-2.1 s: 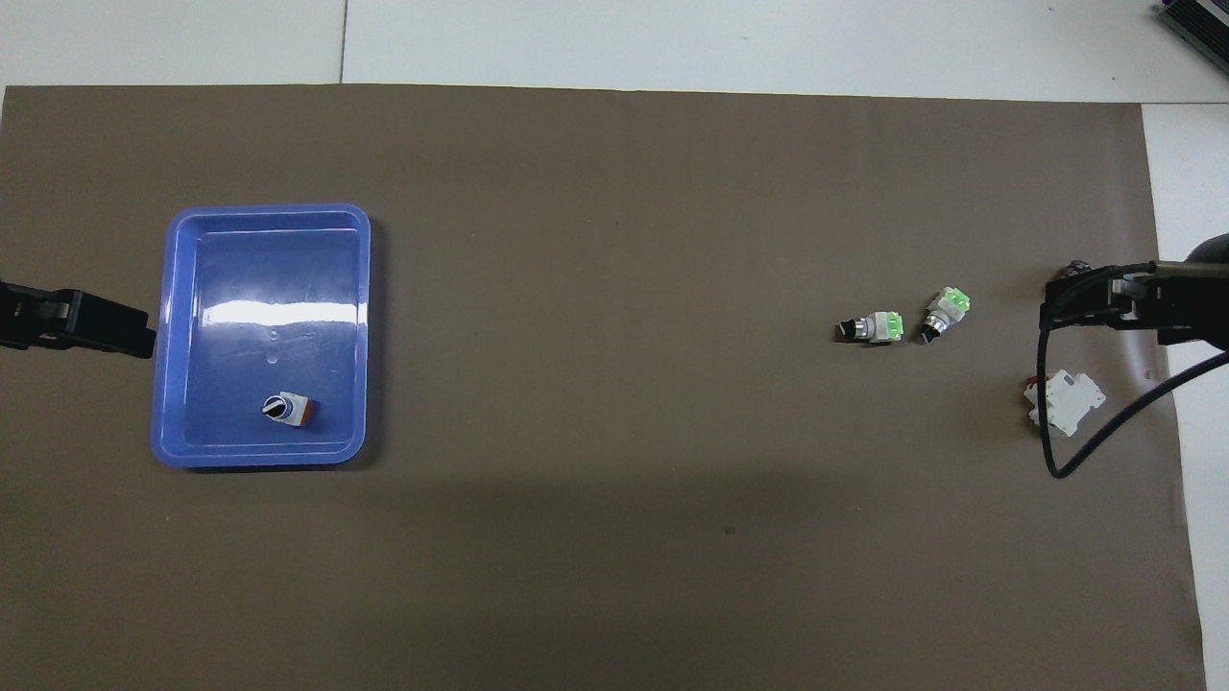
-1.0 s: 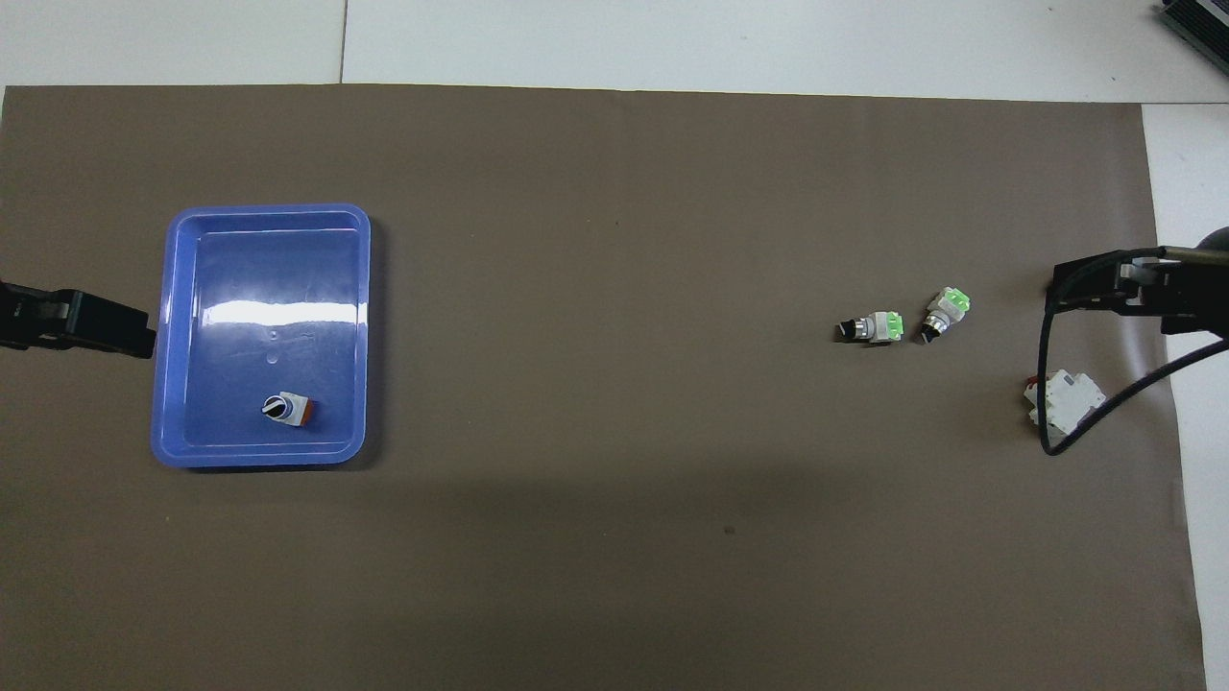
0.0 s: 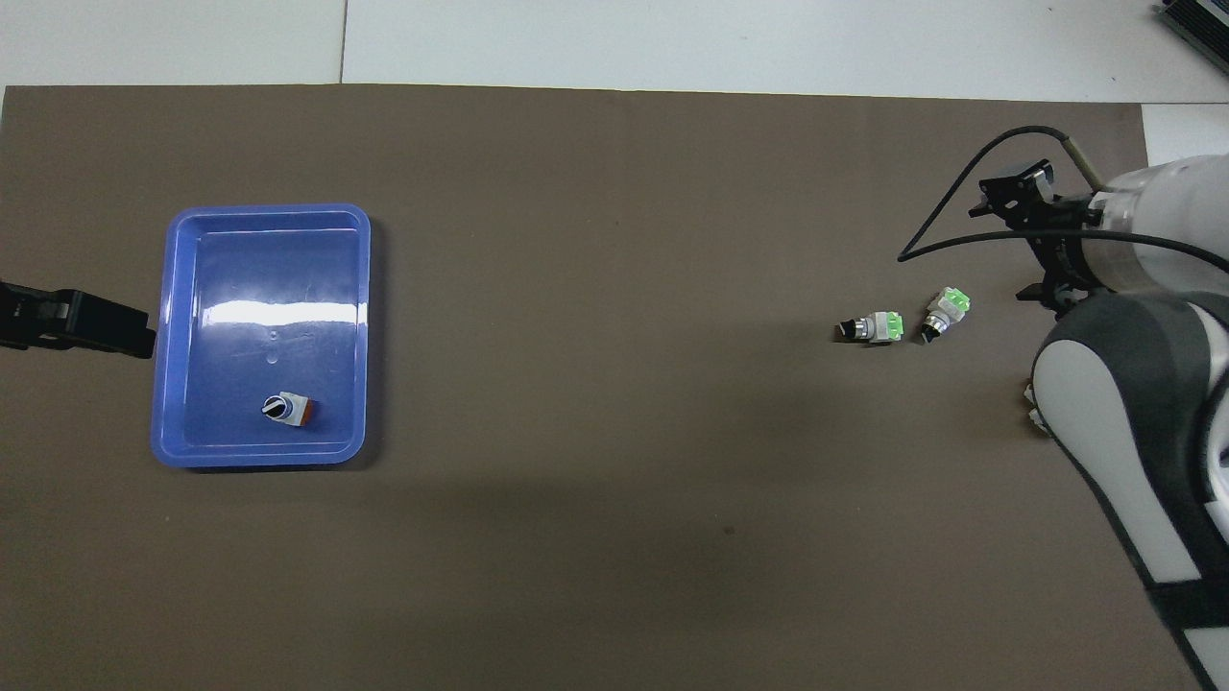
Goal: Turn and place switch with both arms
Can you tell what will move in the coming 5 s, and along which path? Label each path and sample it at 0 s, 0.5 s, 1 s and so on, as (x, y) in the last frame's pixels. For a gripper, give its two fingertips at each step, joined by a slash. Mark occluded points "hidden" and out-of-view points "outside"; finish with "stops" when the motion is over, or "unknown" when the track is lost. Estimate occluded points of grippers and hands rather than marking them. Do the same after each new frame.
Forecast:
white and green rotary switch: (872, 328) (872, 328) (872, 328) (872, 328) (867, 320) (844, 294) (783, 274) (688, 277) (618, 315) stops
robot's left gripper: (137, 340)/(19, 331) (137, 340)/(19, 332) (137, 340)/(19, 332) (137, 340)/(19, 332) (137, 340)/(19, 332) (138, 343)/(20, 334) (225, 365)/(115, 348) (402, 356)/(305, 367) (535, 314)/(454, 369) (564, 277)/(516, 334) (579, 279)/(552, 322)
robot's right gripper: (1011, 289)/(972, 212) (900, 310)/(892, 238) (885, 350)/(877, 284) (893, 363)/(882, 301) (885, 340)/(882, 312) (853, 314)/(851, 283) (788, 286)/(786, 249) (695, 302)/(691, 257) (625, 341)/(619, 297) stops

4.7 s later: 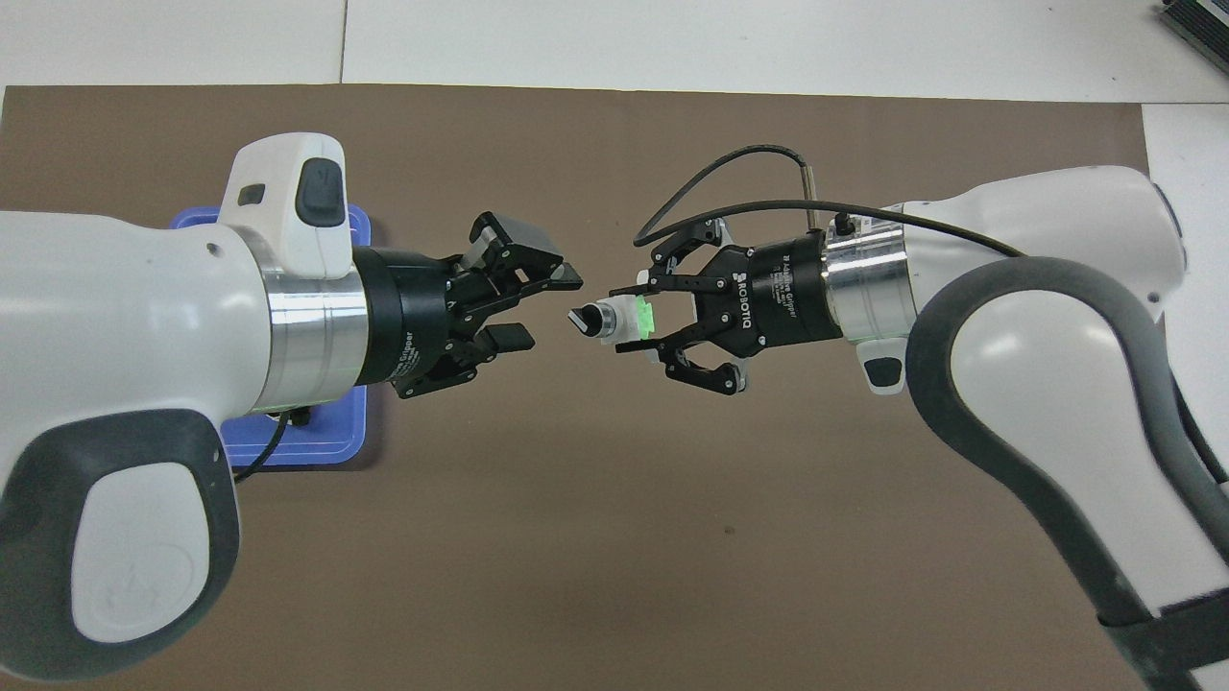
white and green rotary switch: (613, 319) (613, 321) (613, 321) (613, 321) (613, 322) (611, 324) (609, 326) (606, 329) (602, 333) (544, 319) (408, 329)
robot's left gripper: (577, 273)/(534, 331) (586, 290)/(561, 327) (586, 308)/(577, 320) (585, 309)/(578, 318) (586, 312)/(577, 316) (588, 316)/(578, 315) (588, 322)/(579, 317) (584, 331)/(577, 322) (580, 335)/(573, 326) (529, 324)/(523, 315) (400, 336)/(394, 328)
robot's right gripper: (620, 344)/(614, 299) (620, 344)/(614, 299) (619, 345)/(613, 301) (619, 344)/(614, 300) (618, 346)/(613, 302) (617, 348)/(612, 303) (616, 350)/(610, 306) (612, 355)/(607, 311) (609, 358)/(604, 314) (645, 373)/(632, 285) (723, 372)/(694, 270)

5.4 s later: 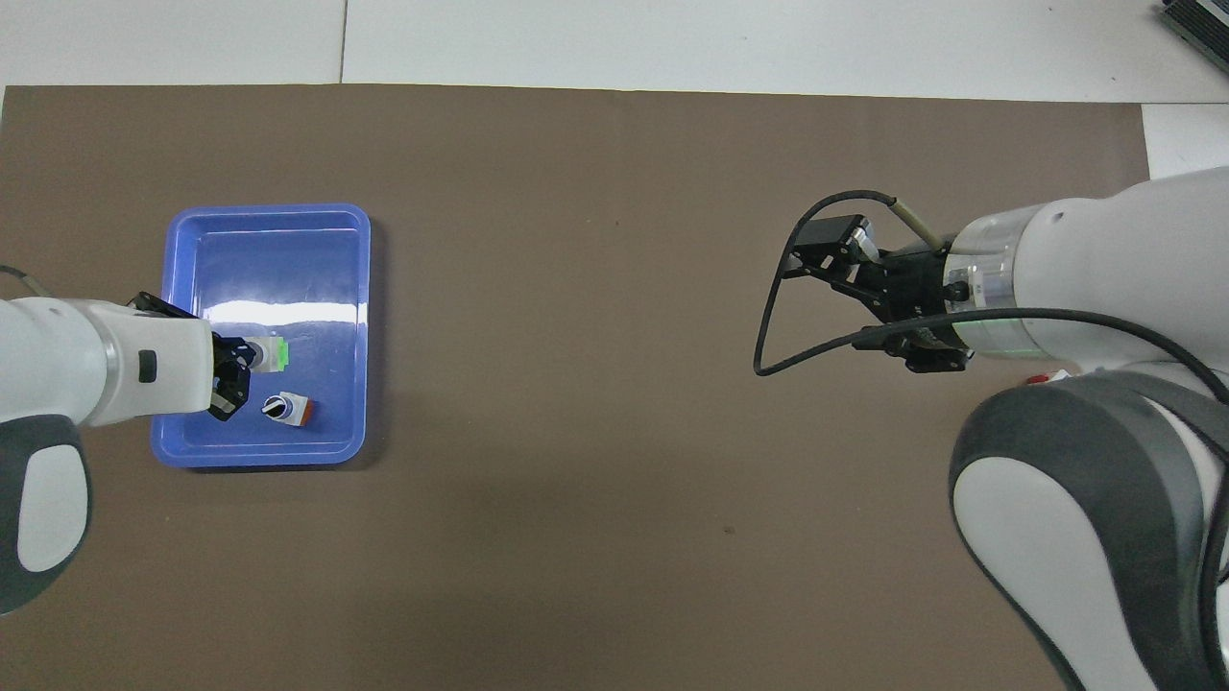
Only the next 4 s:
white and green rotary switch: (263, 353) (232, 357) (238, 380) (253, 392) stops
robot's left gripper: (243, 352)/(236, 345) (210, 352)/(204, 346) (219, 385)/(213, 379) (227, 407)/(183, 360) (177, 370)/(106, 313) (199, 354)/(109, 312) (129, 331)/(23, 291) (101, 333)/outside (116, 342)/outside
robot's right gripper: (853, 335)/(788, 269) (998, 321)/(907, 287) (1108, 340)/(1002, 322) (1149, 337)/(1041, 317) (1162, 335)/(1052, 319) (1198, 343)/(1088, 327) stops

